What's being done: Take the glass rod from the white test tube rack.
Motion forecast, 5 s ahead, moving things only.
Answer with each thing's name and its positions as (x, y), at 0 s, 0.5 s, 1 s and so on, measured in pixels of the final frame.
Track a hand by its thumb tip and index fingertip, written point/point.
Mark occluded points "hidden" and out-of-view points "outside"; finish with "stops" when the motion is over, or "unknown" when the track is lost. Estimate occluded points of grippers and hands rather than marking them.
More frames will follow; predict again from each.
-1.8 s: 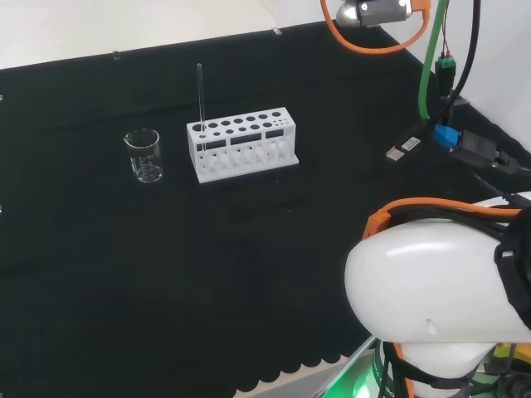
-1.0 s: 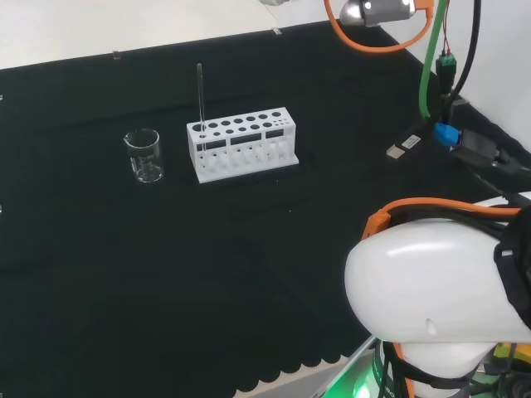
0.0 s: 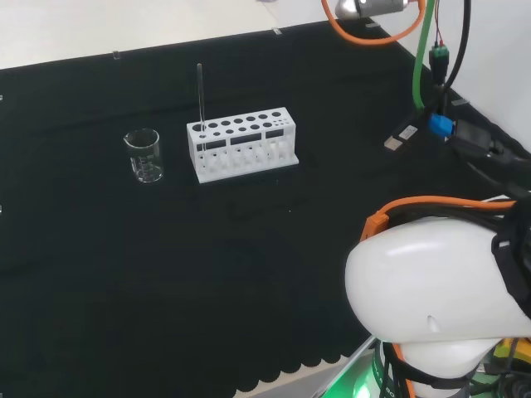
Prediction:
robot hand: outside outside outside outside outside outside outside outside (183, 17)/(186, 0) (188, 27)/(190, 1) (192, 38)/(193, 6)

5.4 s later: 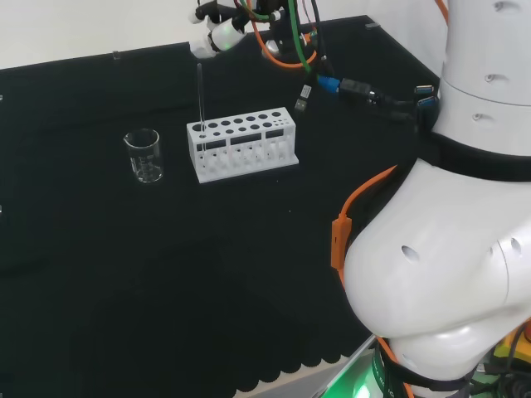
clear glass rod: (202, 118) (202, 118) (202, 118) (202, 118) (202, 118) (202, 118) (202, 118) (201, 117) (199, 115) (200, 109) (200, 99)
robot hand: (193, 49)/(194, 18) (194, 63)/(193, 36) (190, 75)/(189, 51) (185, 85)/(187, 65) (186, 91)/(189, 75) (191, 92)/(193, 80) (195, 88)/(196, 78) (195, 88)/(194, 78) (192, 90)/(191, 79) (195, 85)/(193, 74) (195, 74)/(194, 63)

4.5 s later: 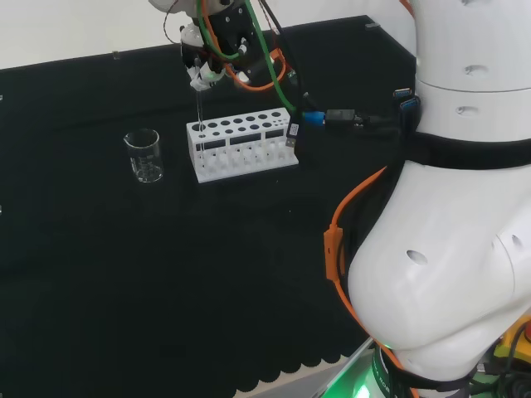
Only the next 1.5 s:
clear glass rod: (200, 109) (200, 99) (199, 89) (199, 81)
robot hand: (195, 85)/(193, 74) (195, 74)/(194, 63) (196, 64)/(195, 53) (196, 56)/(196, 45)

